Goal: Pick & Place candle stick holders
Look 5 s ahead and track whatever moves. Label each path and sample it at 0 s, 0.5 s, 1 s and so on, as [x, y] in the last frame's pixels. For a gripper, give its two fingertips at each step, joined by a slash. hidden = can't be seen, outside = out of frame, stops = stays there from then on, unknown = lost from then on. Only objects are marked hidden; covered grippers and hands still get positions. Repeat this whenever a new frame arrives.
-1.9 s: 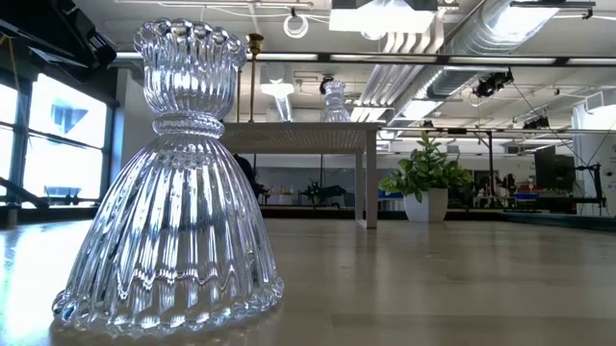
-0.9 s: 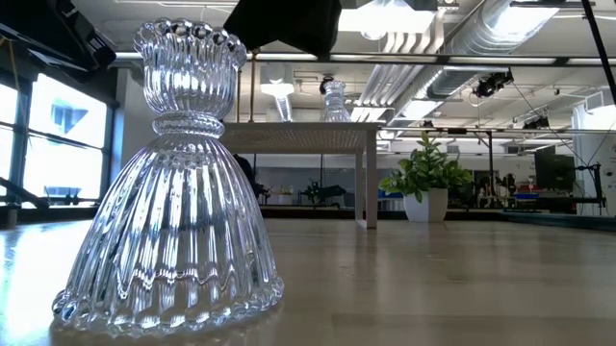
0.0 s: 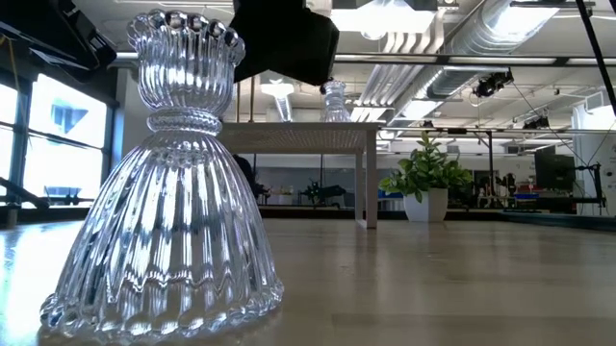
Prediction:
ribbed clear glass candle holder: [170, 192] [133, 192] [134, 192] [148, 192] [181, 194] [186, 189] [192, 176] [213, 160] [241, 137] [247, 57] [256, 60]
robot's left gripper: [91, 55]/[80, 47] [92, 56]/[81, 48] [93, 59]/[82, 51] [92, 61]/[82, 53] [92, 61]/[82, 53] [92, 61]/[82, 53] [92, 62]/[82, 54] [88, 87]/[78, 81] stops
robot's right gripper: outside/[221, 76] outside/[194, 136] [128, 7]/[176, 134] [130, 49]/[176, 145] [157, 103]/[198, 167] [171, 121]/[199, 162] [175, 128]/[197, 160] [185, 143]/[205, 167] [225, 90]/[239, 113] [245, 9]/[256, 32] [251, 37]/[261, 51]

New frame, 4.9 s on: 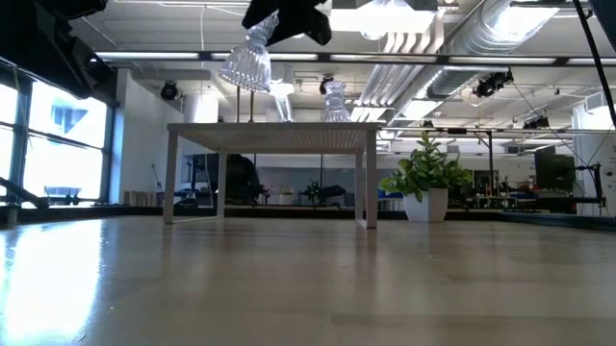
ribbed clear glass candle holder: [249, 56] [285, 76] [296, 83] [298, 86] [294, 105] stops
robot's right gripper: [246, 26]/[257, 41] [276, 56]/[287, 66] [290, 64]/[300, 72] [293, 69]/[304, 76] [287, 92]/[298, 99] [285, 91]/[296, 99] [281, 89]/[293, 97] [281, 89]/[293, 97] [282, 89]/[294, 97] [281, 89]/[293, 97] [281, 94]/[293, 102]

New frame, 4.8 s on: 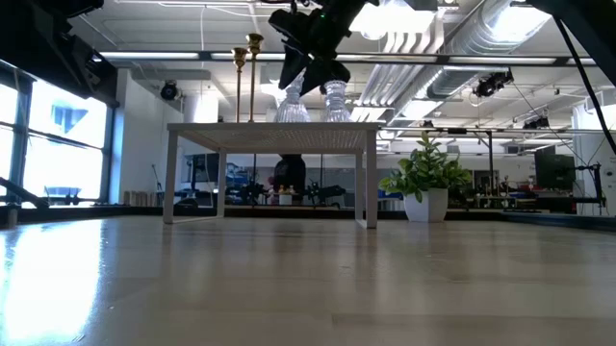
robot's left gripper: [88, 87]/[77, 81] [88, 87]/[77, 81] [88, 87]/[77, 82] [89, 87]/[78, 81] [89, 87]/[78, 81] [87, 90]/[77, 84] [88, 90]/[77, 84] [88, 90]/[77, 84] [52, 46]/[36, 35] outside outside
robot's right gripper: [281, 88]/[293, 96] [279, 98]/[291, 105] [276, 97]/[289, 104] [277, 99]/[290, 104] [277, 98]/[289, 103] [276, 97]/[288, 102] [276, 93]/[296, 99] [270, 55]/[289, 66] outside outside outside

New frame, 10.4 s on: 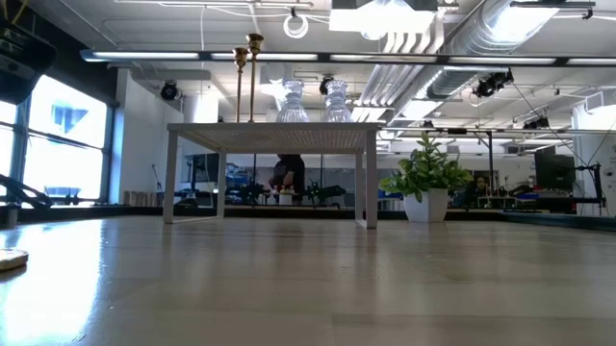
tall brass candlestick holder: [0, 192] [23, 140] [115, 120] [141, 41] [151, 7] [159, 1] [171, 11] [198, 32] [210, 48] [212, 60] [214, 73]
robot's left gripper: outside [12, 68]/[5, 66] [111, 79]/[110, 79] outside outside outside outside [211, 16]/[211, 16] [219, 50]/[219, 50] [223, 63]/[224, 63] [220, 68]/[221, 67]

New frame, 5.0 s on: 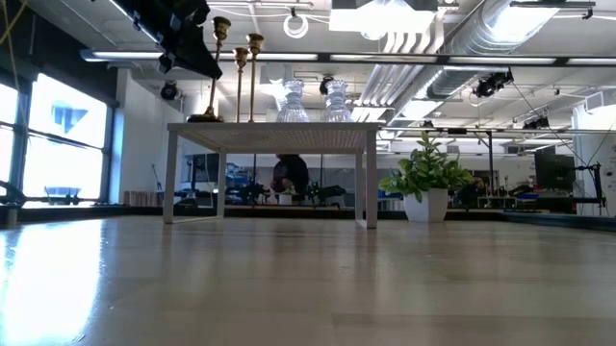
robot's left gripper: [220, 68]/[221, 67] [221, 67]/[221, 67] [220, 68]/[221, 67] [222, 71]/[222, 70] [224, 74]/[225, 73] [222, 78]/[223, 75] [221, 79]/[222, 77] [223, 77]/[224, 74] [213, 80]/[217, 72] [173, 78]/[175, 68] [155, 17]/outside

